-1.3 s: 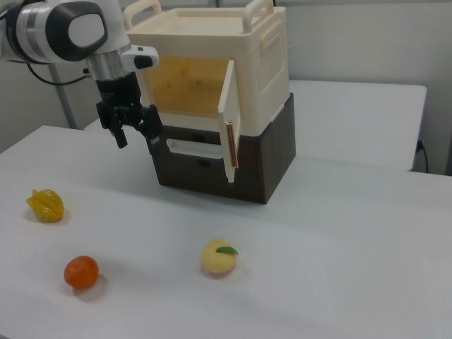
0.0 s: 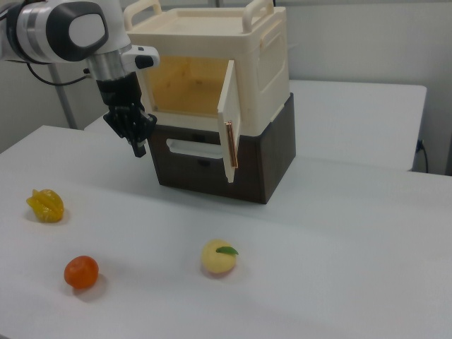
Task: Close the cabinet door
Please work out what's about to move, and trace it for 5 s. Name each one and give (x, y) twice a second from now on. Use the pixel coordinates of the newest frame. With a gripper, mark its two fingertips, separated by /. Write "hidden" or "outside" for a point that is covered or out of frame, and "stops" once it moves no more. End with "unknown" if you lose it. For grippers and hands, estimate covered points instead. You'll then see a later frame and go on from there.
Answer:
cream cabinet door: (230, 119) (230, 119) (230, 119) (230, 119) (230, 119) (208, 113) (184, 106) (187, 100) (190, 95) stops
gripper: (142, 155)/(142, 155) (149, 135)/(149, 135) (179, 75)/(179, 75) (230, 65)/(230, 64) (245, 90)/(245, 90) (227, 92)/(227, 92) (196, 84)/(195, 84) (203, 77)/(203, 77) (197, 95)/(196, 95) (160, 132)/(160, 132) (138, 149)/(137, 149)

